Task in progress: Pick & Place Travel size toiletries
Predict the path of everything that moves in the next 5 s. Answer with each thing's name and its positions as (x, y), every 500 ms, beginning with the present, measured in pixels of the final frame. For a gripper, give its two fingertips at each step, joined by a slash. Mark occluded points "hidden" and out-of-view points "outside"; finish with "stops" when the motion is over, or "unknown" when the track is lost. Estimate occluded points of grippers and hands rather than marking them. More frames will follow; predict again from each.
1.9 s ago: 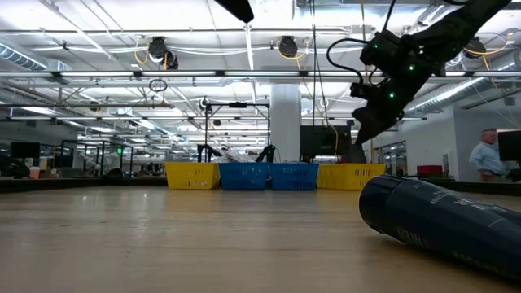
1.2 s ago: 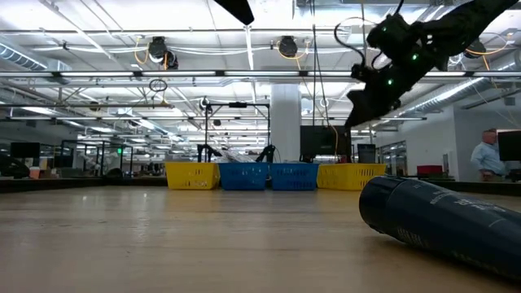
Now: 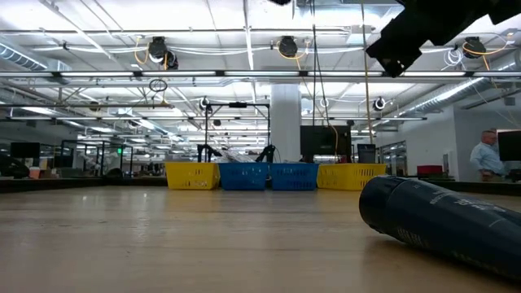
dark blue toiletry tube: (454, 227) (454, 227) (454, 227) (457, 226) (461, 224) (457, 216) (439, 136) (370, 83) (315, 56) (308, 25) (310, 28)
robot's left gripper: outside (358, 85)/(328, 92) (434, 150)/(399, 167) (410, 149)/(372, 151) (425, 222)/(389, 235) (423, 217)/(395, 223) (383, 131)/(363, 128) (342, 78)/(335, 77) (291, 52)/(287, 56) (283, 18)/(280, 26) (290, 12)/(287, 20)
robot's right gripper: (379, 37)/(368, 53) (376, 32)/(364, 48) (375, 31)/(363, 47) (375, 31)/(364, 47) (374, 30)/(363, 46) (375, 31)/(364, 47) (376, 33)/(365, 49) (376, 30)/(364, 47) (371, 33)/(361, 50) (355, 41)/(349, 56) (351, 29)/(345, 43)

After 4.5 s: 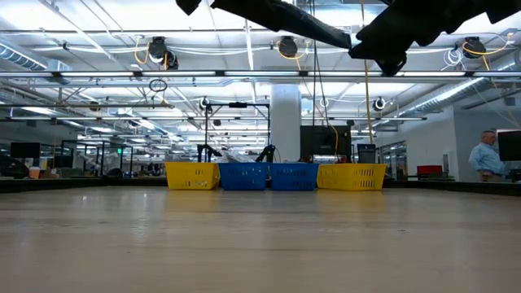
dark blue toiletry tube: (308, 25) (310, 28) (312, 31) (312, 46) (317, 77) (331, 111) (344, 138) (345, 155) (346, 170) hidden hidden
robot's left gripper: (283, 18)/(280, 26) (290, 12)/(287, 20) (287, 23)/(285, 32) (256, 25)/(254, 38) (200, 18)/(199, 22) (157, 49)/(156, 45) (135, 74)/(134, 66) (127, 106)/(126, 98) (123, 123)/(122, 117) (121, 119)/(119, 112) (123, 113)/(121, 106)
robot's right gripper: (355, 41)/(349, 56) (351, 29)/(345, 43) (347, 39)/(347, 39) (342, 43)/(342, 43) (339, 77)/(339, 77) (351, 107)/(351, 107) (364, 130)/(364, 130) (362, 151)/(362, 151) (361, 156)/(362, 156) (340, 144)/(347, 143) (320, 125)/(323, 126)

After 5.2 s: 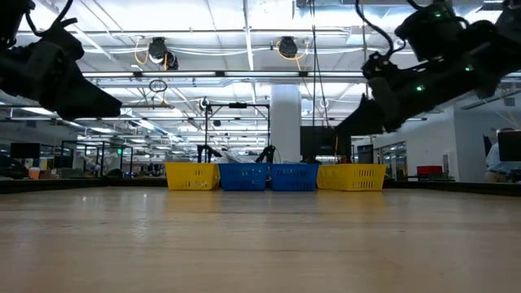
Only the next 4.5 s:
robot's right gripper: (332, 134)/(334, 135) (369, 116)/(369, 116) (383, 103)/(383, 103) (397, 110)/(397, 110) (411, 84)/(411, 84) stops

